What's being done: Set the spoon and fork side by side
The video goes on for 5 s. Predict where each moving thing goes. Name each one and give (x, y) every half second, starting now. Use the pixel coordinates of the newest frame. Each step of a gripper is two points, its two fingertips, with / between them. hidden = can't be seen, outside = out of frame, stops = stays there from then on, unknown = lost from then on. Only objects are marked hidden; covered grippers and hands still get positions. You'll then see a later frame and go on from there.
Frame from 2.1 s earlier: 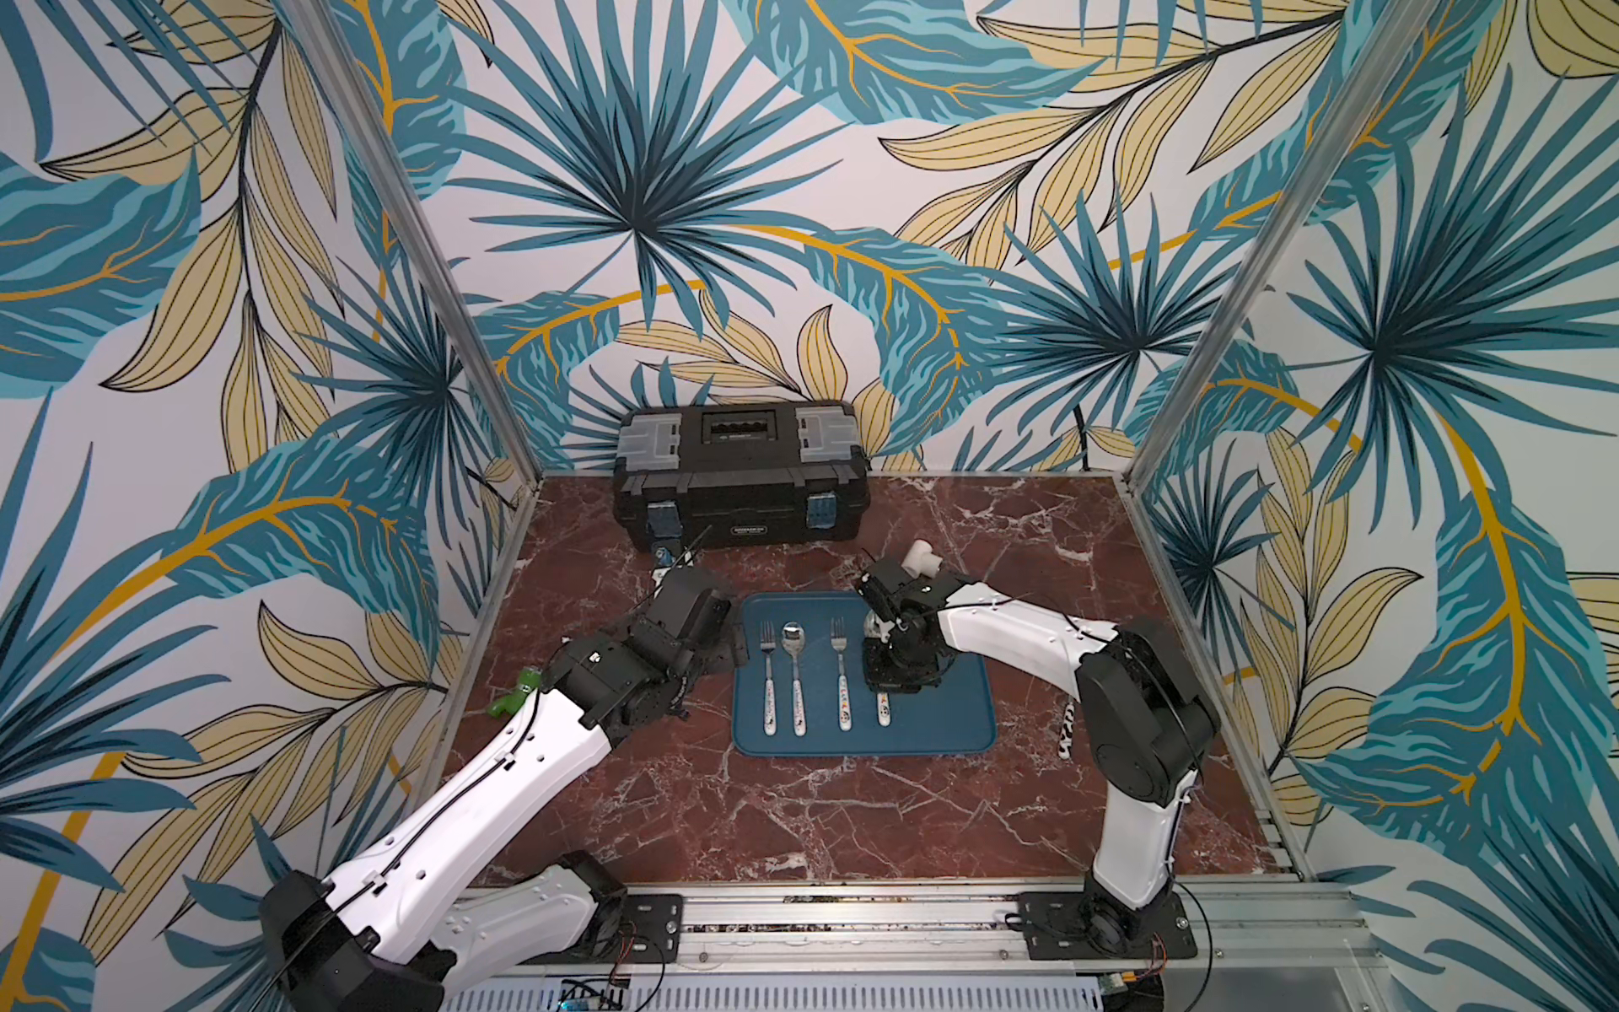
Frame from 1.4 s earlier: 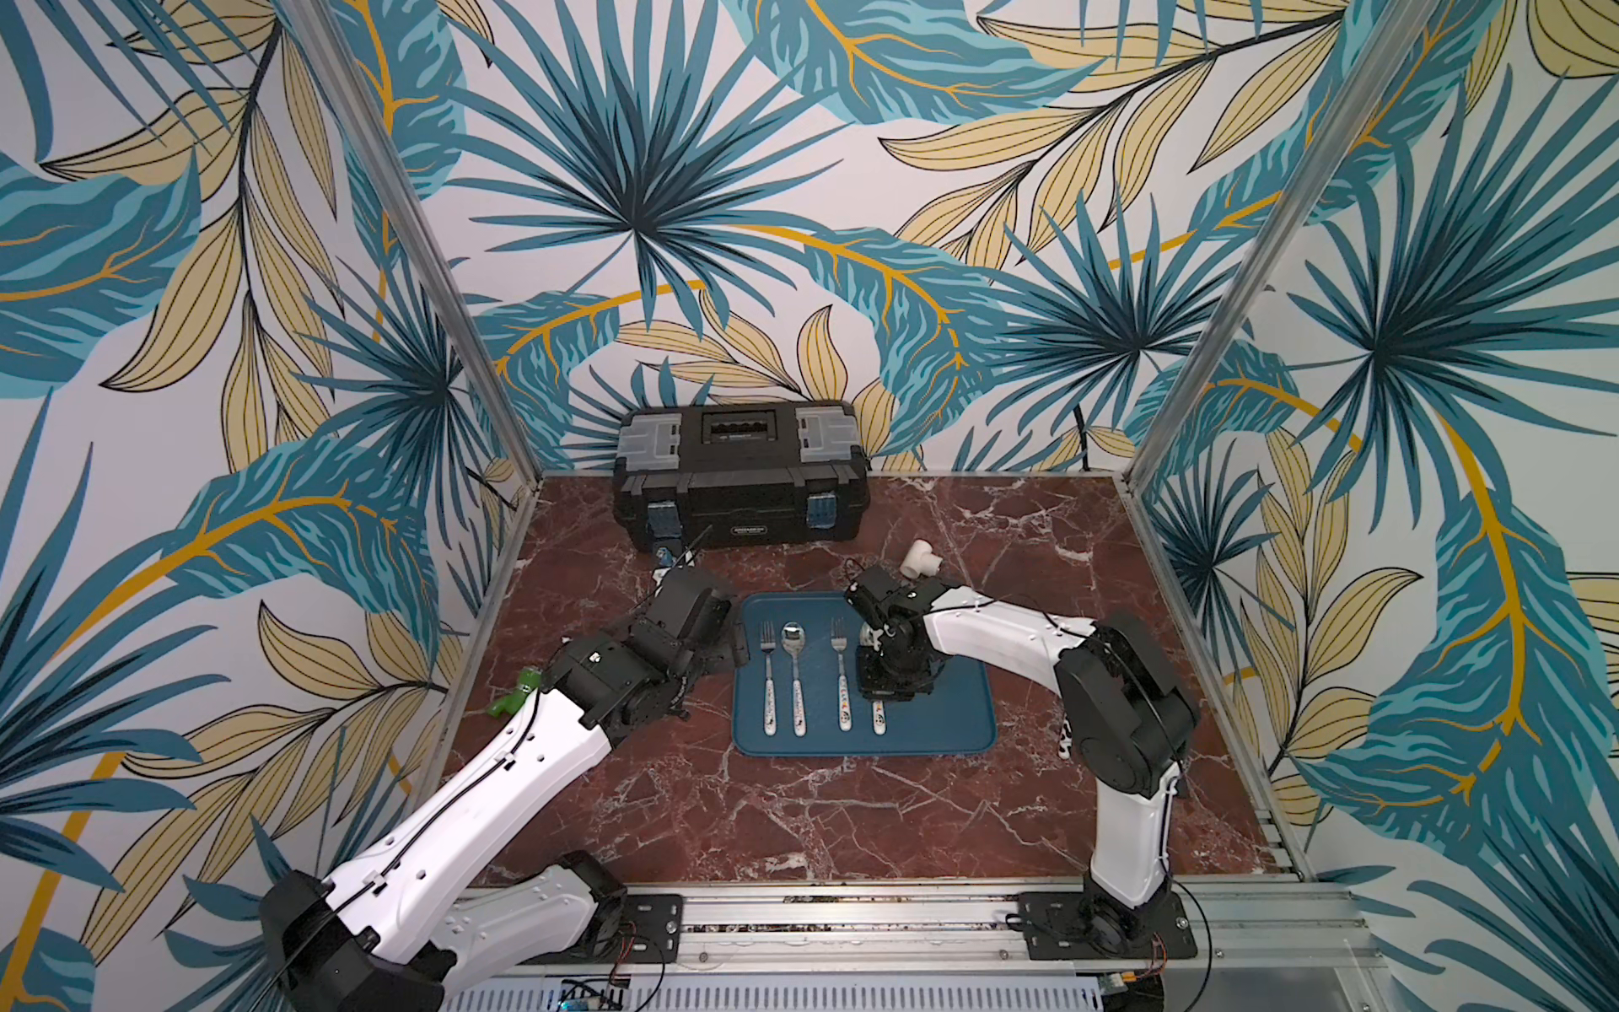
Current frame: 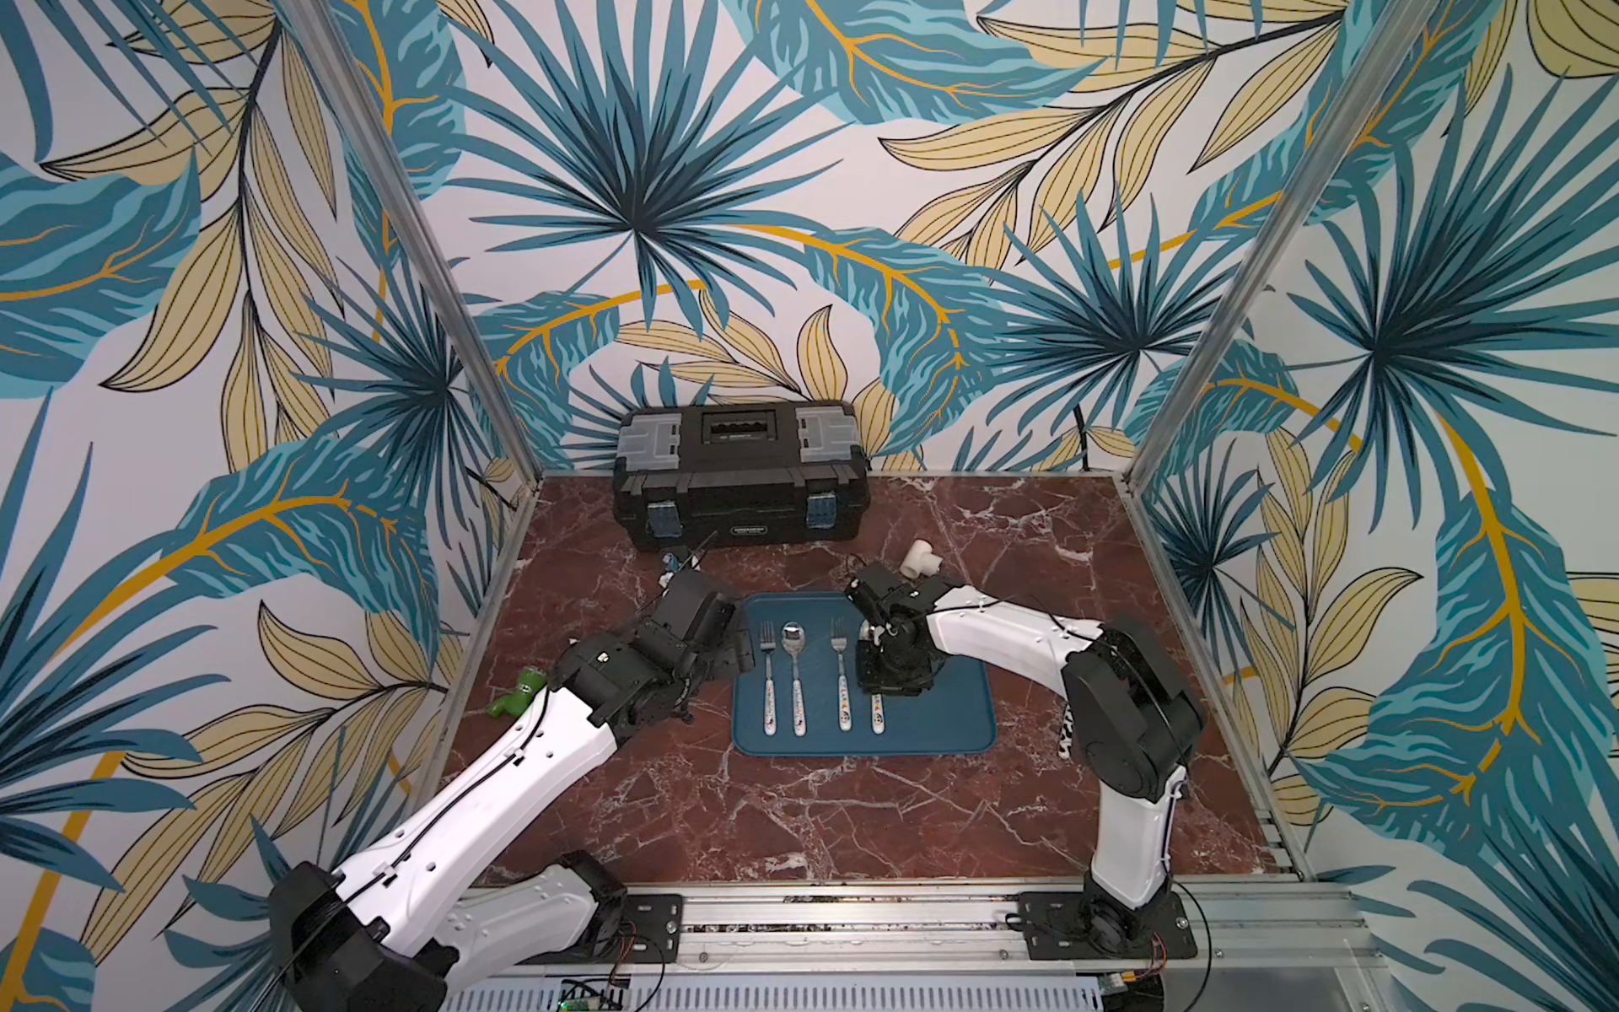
fork with black-and-white handle: (1068, 706) (1068, 706) (1067, 705) (1060, 701) (1008, 688) (955, 676) (914, 667) stops
robot's left gripper: (680, 642)/(741, 631) (684, 644)/(745, 632) (710, 651)/(769, 640) stops
robot's right gripper: (865, 691)/(887, 692) (977, 628)/(1005, 638) (1067, 714)/(1098, 731) (1050, 719)/(1066, 729) (1050, 721)/(1056, 725) (975, 679)/(982, 681) (913, 685)/(920, 686) (918, 698)/(925, 698) stops

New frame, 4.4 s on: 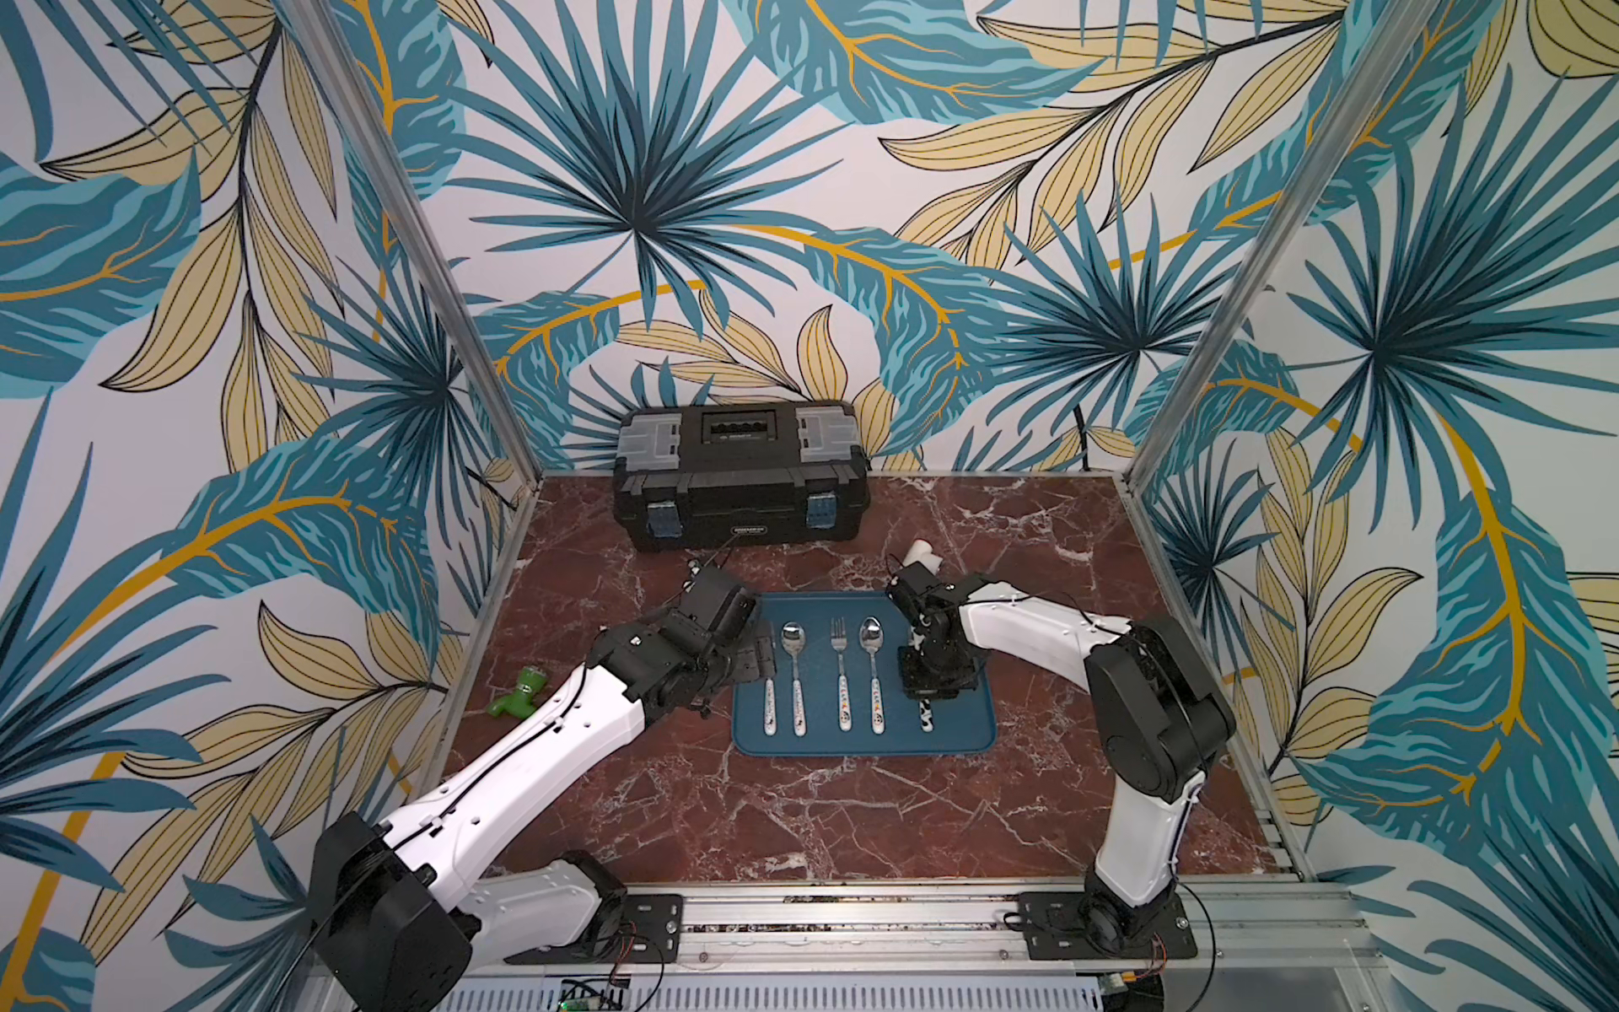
robot's left gripper: (706, 657)/(765, 646) (707, 657)/(766, 646) (708, 658)/(767, 647) (705, 657)/(765, 646) (615, 597)/(671, 602) (577, 686)/(631, 681) (600, 698)/(650, 693) (600, 695)/(646, 690) (601, 687)/(647, 682) (601, 696)/(645, 691) (620, 702)/(658, 697)
robot's right gripper: (920, 698)/(927, 698) (920, 697)/(927, 697) (913, 696)/(930, 695) (907, 682)/(932, 682) (918, 625)/(948, 627) (944, 639)/(974, 644) stops

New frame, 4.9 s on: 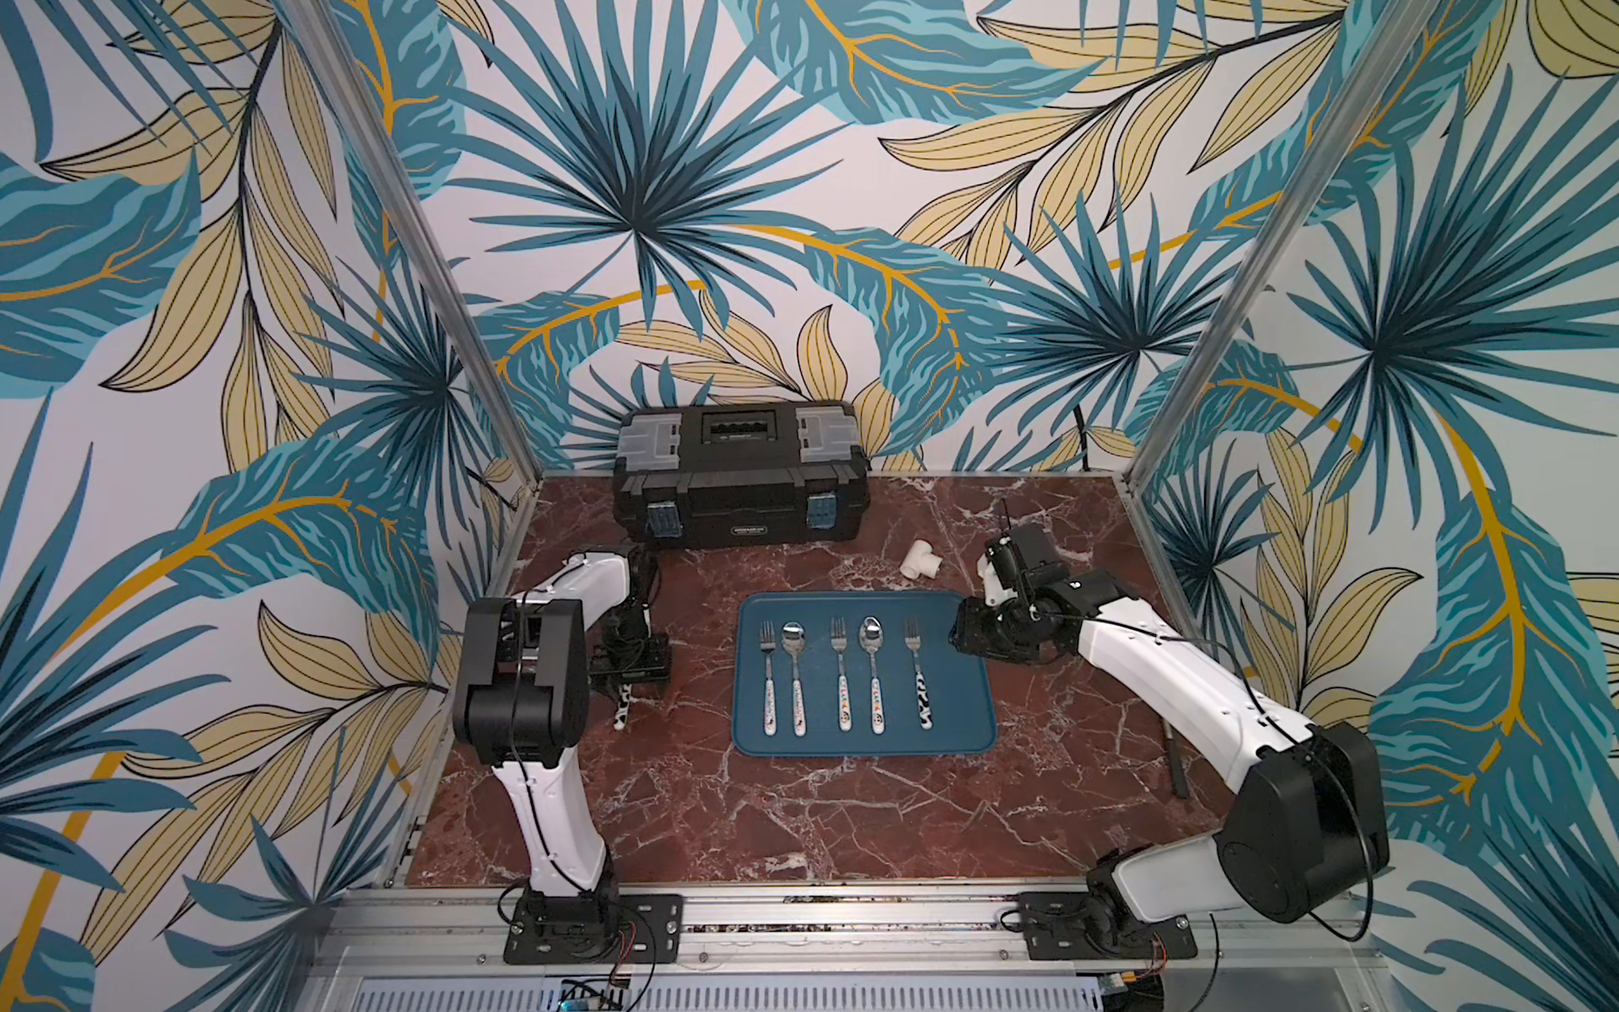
spoon with black-and-white handle: (625, 673) (627, 673) (627, 673) (792, 659) (956, 645) (946, 660) stops
robot's left gripper: (619, 702)/(660, 697) (627, 701)/(634, 700) (632, 702)/(639, 700) (755, 657)/(763, 655) (952, 665)/(960, 663) (945, 686)/(952, 684) (953, 696)/(960, 695) stops
robot's right gripper: (950, 638)/(977, 644) (953, 638)/(979, 644) (954, 639)/(979, 644) (992, 627)/(1017, 634) (1064, 609)/(1091, 621) (1063, 614)/(1090, 627) stops

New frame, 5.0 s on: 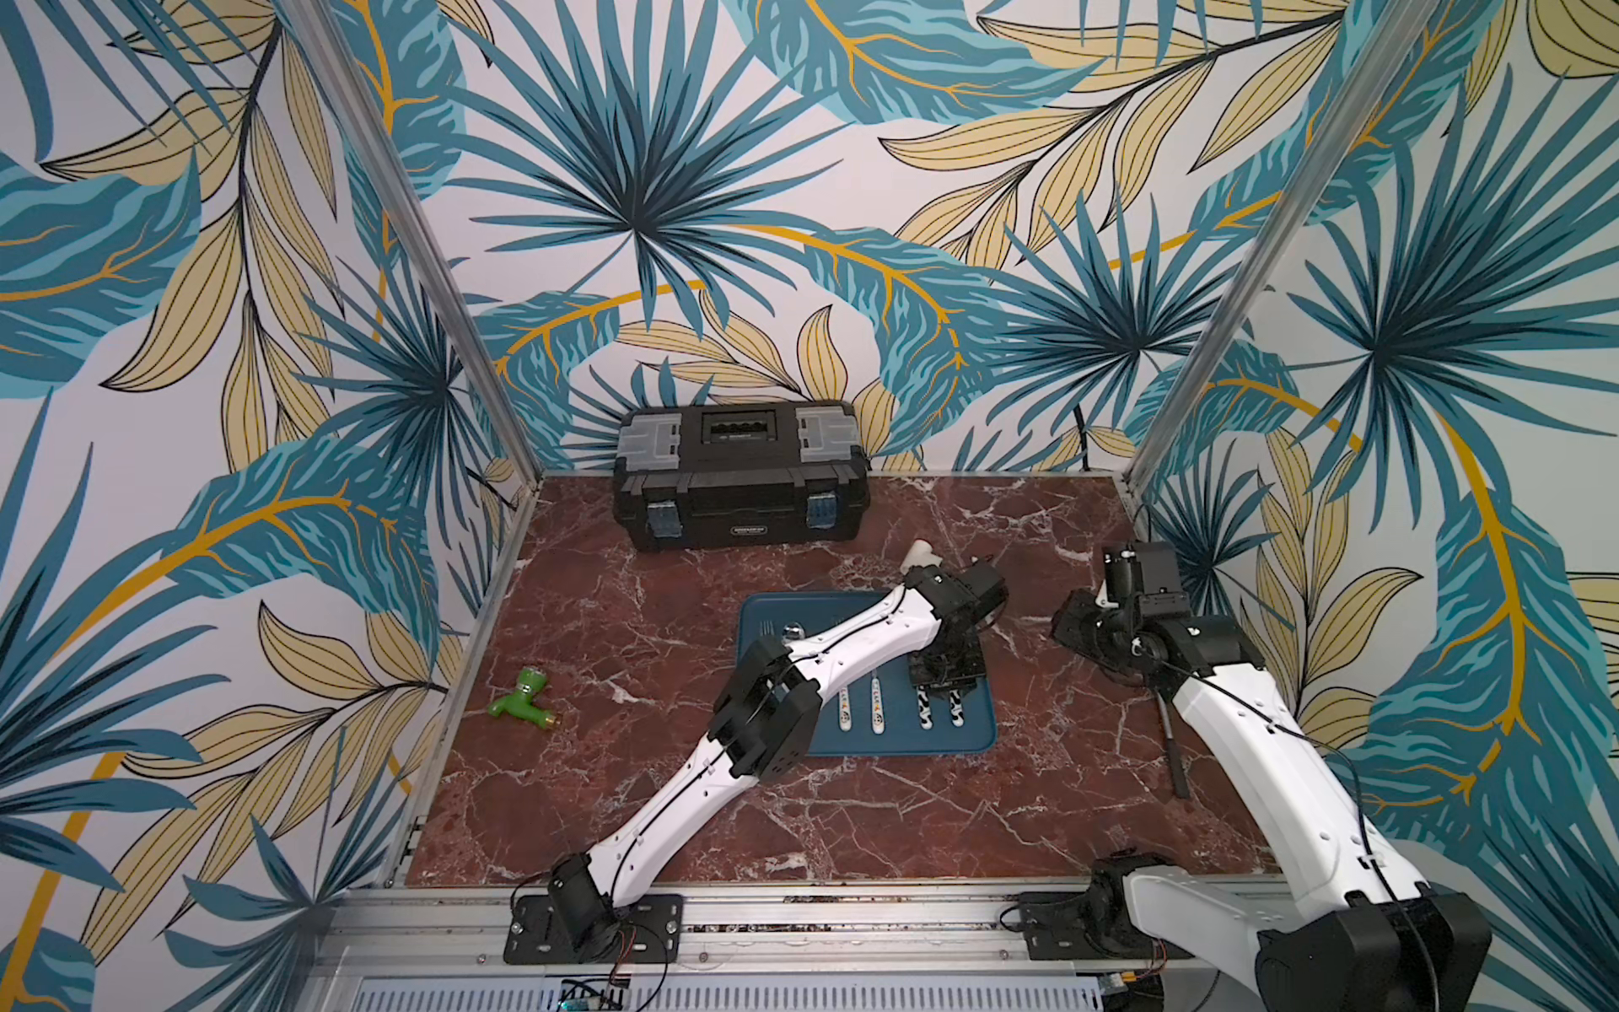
robot's left gripper: (947, 697)/(963, 694) (949, 696)/(962, 694) (953, 699)/(962, 697) (950, 698)/(965, 695) (946, 693)/(964, 690) (944, 689)/(962, 687) (950, 681)/(968, 679) (849, 535)/(926, 539) (576, 584)/(654, 565) (560, 601)/(631, 587) (597, 625)/(661, 620)
robot's right gripper: (1054, 618)/(1081, 632) (1054, 618)/(1081, 632) (1056, 617)/(1082, 631) (1056, 617)/(1083, 631) (1056, 617)/(1083, 631) (1056, 616)/(1083, 631) (1056, 616)/(1083, 631) (1047, 607)/(1101, 635) (1076, 574)/(1140, 610) (1036, 579)/(1099, 597) (1033, 569)/(1098, 577)

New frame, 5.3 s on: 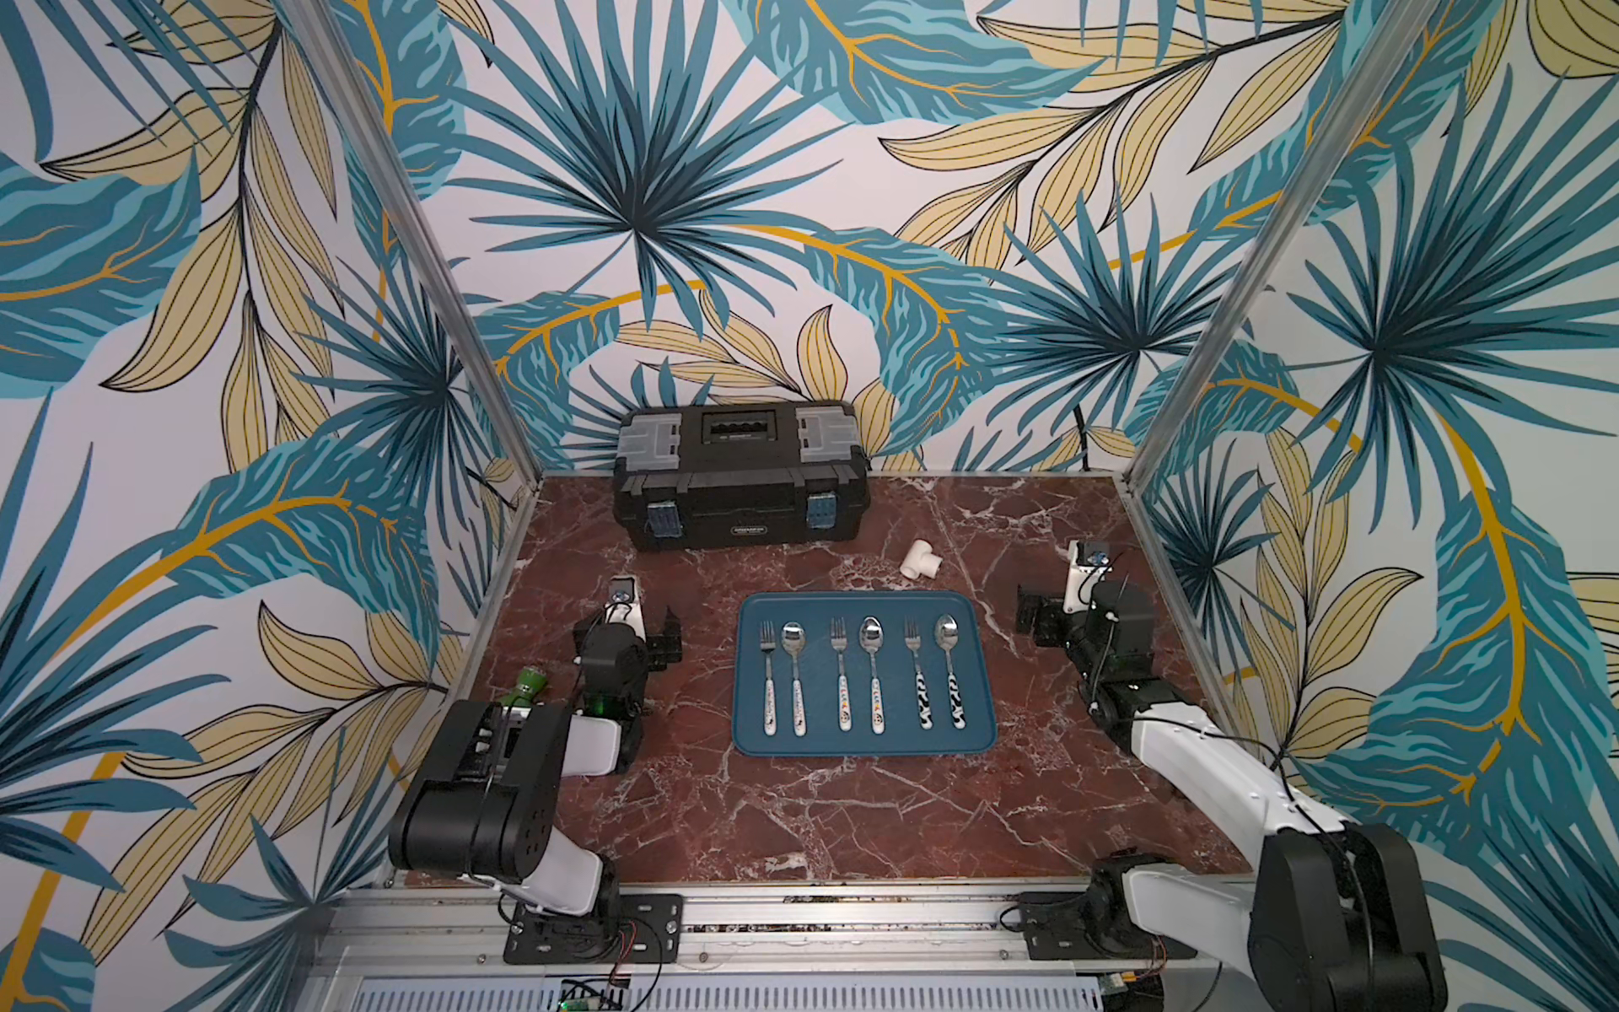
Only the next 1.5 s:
robot's right gripper: (1021, 586)/(1086, 588) (999, 626)/(1058, 622) (1003, 606)/(1064, 603) (1004, 606)/(1064, 603)

